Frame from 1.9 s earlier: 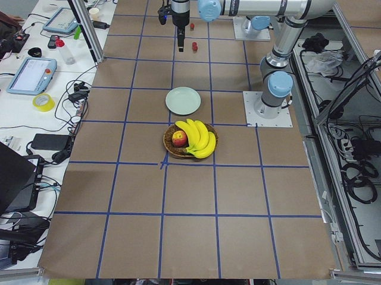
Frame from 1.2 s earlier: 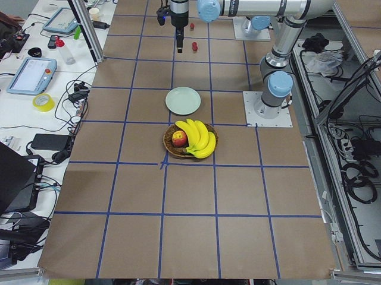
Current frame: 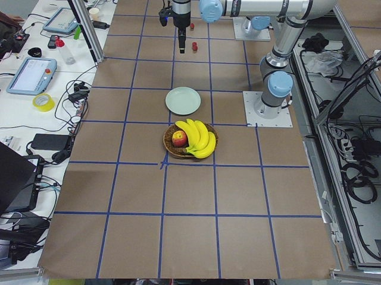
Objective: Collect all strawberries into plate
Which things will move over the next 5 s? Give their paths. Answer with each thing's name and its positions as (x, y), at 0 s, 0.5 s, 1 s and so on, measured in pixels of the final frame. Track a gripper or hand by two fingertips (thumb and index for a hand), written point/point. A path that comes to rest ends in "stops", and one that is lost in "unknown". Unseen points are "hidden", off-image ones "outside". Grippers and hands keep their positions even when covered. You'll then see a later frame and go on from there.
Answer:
robot's left gripper: (182, 54)/(182, 43) (183, 56)/(183, 45) (184, 58)/(184, 47) (184, 58)/(184, 47) (186, 61)/(186, 50) (187, 62)/(187, 51) (186, 62)/(186, 51) (185, 65)/(185, 54) (183, 66)/(183, 55) (183, 66)/(183, 55) (186, 69)/(186, 58)
robot's right gripper: outside outside (183, 10)/(183, 3) (193, 24)/(192, 17) (194, 27)/(193, 21) (191, 30)/(191, 24) (192, 30)/(192, 26) (191, 28)/(191, 25) (183, 29)/(183, 26) (186, 44)/(186, 42) (191, 59)/(191, 57)

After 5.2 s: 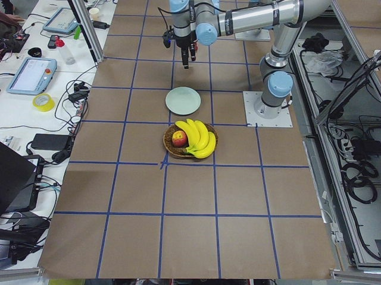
human hand: outside outside outside outside outside outside outside outside outside (12, 81)/(20, 83) (29, 81)/(37, 83)
robot's left gripper: (187, 69)/(186, 58) (187, 70)/(186, 58) (186, 67)/(186, 55) (185, 64)/(185, 51) (191, 68)/(192, 57) (195, 73)/(196, 62) (195, 73)/(196, 62) (195, 73)/(197, 62) (194, 72)/(196, 62) (190, 68)/(192, 57) (189, 67)/(191, 57)
robot's right gripper: (193, 62)/(193, 60) (195, 64)/(195, 60) (192, 54)/(191, 46) (195, 49)/(194, 40) (196, 51)/(196, 43) (195, 52)/(195, 45) (195, 53)/(195, 46) stops

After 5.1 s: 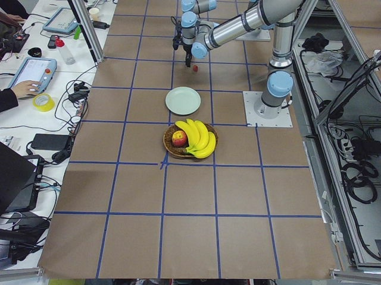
human hand: (32, 81)/(40, 83) (31, 82)/(40, 83) (31, 82)/(40, 83) (30, 81)/(39, 82) (27, 79)/(37, 79) (25, 78)/(35, 77) (24, 79)/(34, 79) (23, 80)/(33, 80) outside outside outside
robot's left gripper: (189, 67)/(191, 56) (189, 67)/(191, 57) (189, 67)/(191, 56) (189, 67)/(191, 56) (189, 67)/(191, 56) (189, 67)/(191, 57) (189, 67)/(191, 57) (191, 66)/(191, 63) (192, 65)/(192, 64) (194, 71)/(195, 62) (195, 73)/(197, 63)
robot's right gripper: (195, 51)/(194, 48) (195, 51)/(194, 48) (194, 51)/(194, 48) (193, 50)/(192, 47) (189, 42)/(189, 39) (189, 31)/(189, 28) (187, 21)/(187, 18) stops

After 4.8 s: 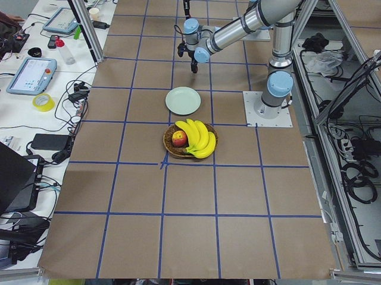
red strawberry: (195, 69) (195, 68) (194, 67) hidden hidden hidden hidden (181, 105) stops
robot's left gripper: (195, 73)/(197, 63) (195, 73)/(197, 65) (195, 71)/(196, 67) (188, 66)/(189, 62) (175, 77)/(175, 73) (176, 97)/(175, 93) (182, 105)/(181, 100) (177, 105)/(175, 93) (172, 94)/(169, 81) (173, 85)/(170, 73) (175, 70)/(174, 58)
robot's right gripper: (188, 21)/(188, 18) (188, 22)/(188, 19) (188, 22)/(188, 19) (188, 22)/(188, 19) (188, 24)/(188, 21) (187, 39)/(187, 37) (186, 57)/(185, 55) (190, 64)/(189, 62) (192, 65)/(191, 61) (189, 51)/(187, 44) (192, 40)/(191, 32)

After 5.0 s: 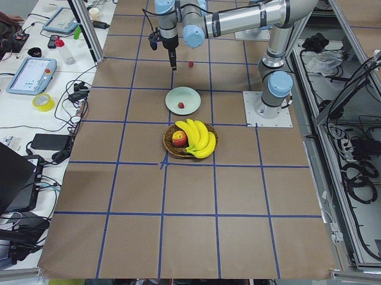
red strawberry: (191, 64) (191, 64) (191, 64) hidden hidden hidden hidden hidden hidden hidden (186, 96)
robot's left gripper: (175, 71)/(173, 59) (179, 66)/(179, 54) (184, 66)/(185, 54) (189, 70)/(191, 59) (192, 71)/(193, 61) (192, 68)/(192, 64) (184, 64)/(185, 60) (172, 73)/(173, 69) (173, 92)/(173, 88) (180, 100)/(180, 95) (178, 101)/(180, 91)
robot's right gripper: (192, 40)/(190, 32) (195, 44)/(194, 37) (193, 47)/(193, 41) (194, 48)/(193, 42) (193, 47)/(193, 44) (190, 44)/(190, 42) (187, 44)/(188, 42) (188, 50)/(188, 48) (188, 63)/(188, 62) (189, 67)/(189, 64) (187, 60)/(187, 54)

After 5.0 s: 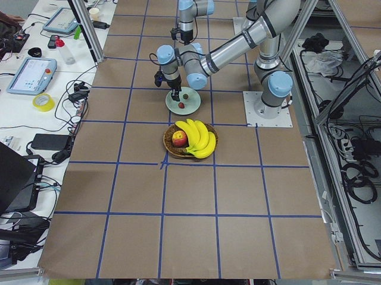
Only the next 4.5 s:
robot's left gripper: (179, 101)/(180, 92) (174, 91)/(176, 78) (179, 68)/(178, 56) (185, 62)/(185, 50) (187, 71)/(188, 59) (187, 70)/(188, 61) (189, 71)/(190, 61) (189, 69)/(189, 63) (184, 65)/(185, 61) (173, 73)/(173, 69)
robot's right gripper: (188, 62)/(187, 56) (183, 37)/(182, 31) (177, 7)/outside outside outside outside outside stops

